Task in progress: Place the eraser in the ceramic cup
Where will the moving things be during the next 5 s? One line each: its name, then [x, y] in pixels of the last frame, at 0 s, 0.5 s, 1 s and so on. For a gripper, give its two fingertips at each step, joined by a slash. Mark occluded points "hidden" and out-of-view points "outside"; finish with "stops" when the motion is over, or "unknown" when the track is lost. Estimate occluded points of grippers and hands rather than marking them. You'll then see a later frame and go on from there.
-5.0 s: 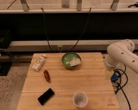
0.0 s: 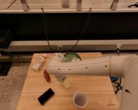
robot's right gripper: [68, 88]/[58, 77] [62, 91]/[51, 81] [59, 93]/[47, 85] [58, 94]/[46, 86] [57, 94]/[45, 87] [56, 93]/[47, 88] [57, 94]/[45, 87] [56, 93]/[47, 88] [55, 92]/[48, 89] stops

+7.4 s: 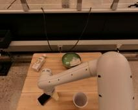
black eraser: [46, 97] [47, 95] [48, 94] [49, 92] [50, 91] [51, 89] [54, 89] [57, 89] [60, 90] [63, 90] [66, 91]
robot's right gripper: [56, 101]/[44, 92] [54, 98]/[48, 93] [52, 95]/[51, 95] [52, 94]/[51, 93] [53, 90]/[52, 90] [56, 87]/[55, 86] [59, 84]/[58, 84] [63, 83]/[62, 82] [68, 83]/[67, 83] [71, 86]/[70, 85] [73, 88]/[72, 88]

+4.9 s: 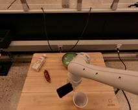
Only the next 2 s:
black eraser: [65, 90] [68, 93] [70, 93] [72, 92] [74, 91]
robot's right gripper: [72, 88]/[71, 87] [75, 90]/[74, 89] [77, 91]/[76, 90] [78, 90]/[77, 89] [80, 87]/[79, 86]

